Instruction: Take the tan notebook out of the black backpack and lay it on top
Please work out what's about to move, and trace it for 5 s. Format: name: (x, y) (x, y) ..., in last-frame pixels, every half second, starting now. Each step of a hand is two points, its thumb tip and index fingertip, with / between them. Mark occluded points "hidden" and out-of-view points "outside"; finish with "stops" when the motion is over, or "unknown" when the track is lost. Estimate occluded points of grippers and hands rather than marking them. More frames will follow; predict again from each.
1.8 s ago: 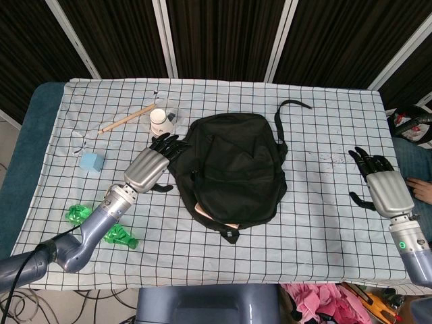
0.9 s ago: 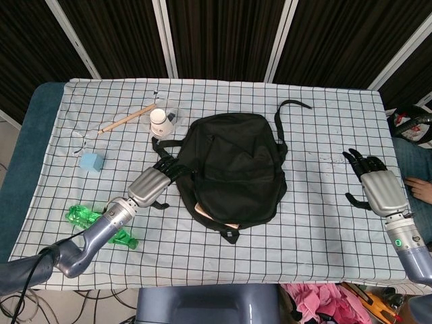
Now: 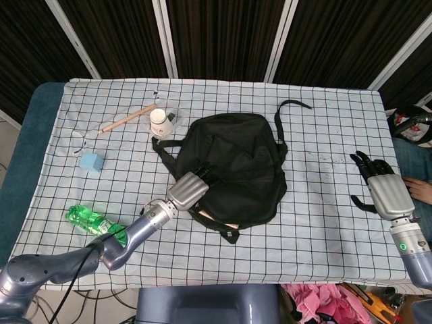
left robot hand: (200, 210)/(219, 180) (213, 213)/(229, 187) (223, 203)/(229, 187) (217, 179)/(222, 164) (200, 161)/(205, 145) (193, 158)/(200, 143) (203, 161)/(207, 145) (206, 161)/(210, 145) (208, 162)/(212, 146) stops
right robot hand: (351, 196)/(350, 155) (353, 196)/(352, 155) (355, 198)/(356, 157) (346, 206)/(340, 164) (321, 217)/(308, 178) (277, 224)/(261, 192) (251, 215)/(236, 189) (247, 213)/(231, 189) (242, 212)/(225, 190) (235, 212)/(218, 195) (232, 205)/(219, 193)

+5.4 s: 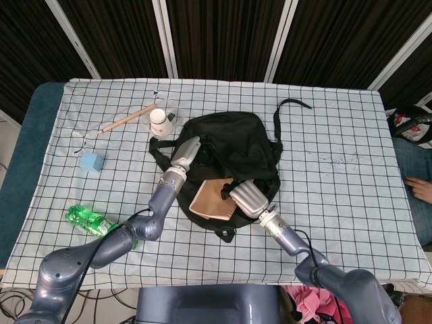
tan spiral notebook: (221, 192) (220, 188) (227, 188) (258, 177) (307, 156) (316, 141) (282, 145) (240, 158) (229, 192) (228, 200) (229, 202)
left robot hand: (210, 163)/(214, 148) (208, 163)/(212, 148) (206, 163)/(211, 147) (206, 165)/(211, 150) (205, 174)/(212, 158) (193, 196)/(205, 160) (171, 198)/(182, 148) (148, 183)/(151, 131) (140, 178)/(140, 126) (138, 179)/(140, 127) (134, 182)/(137, 131)
right robot hand: (230, 204)/(223, 198) (232, 202)/(227, 192) (240, 197)/(239, 186) (271, 183)/(273, 172) (319, 166)/(321, 155) (329, 151)/(331, 141) (296, 153)/(296, 143) (252, 165)/(248, 155) (233, 200)/(225, 196) (236, 205)/(224, 190) (274, 192)/(259, 165)

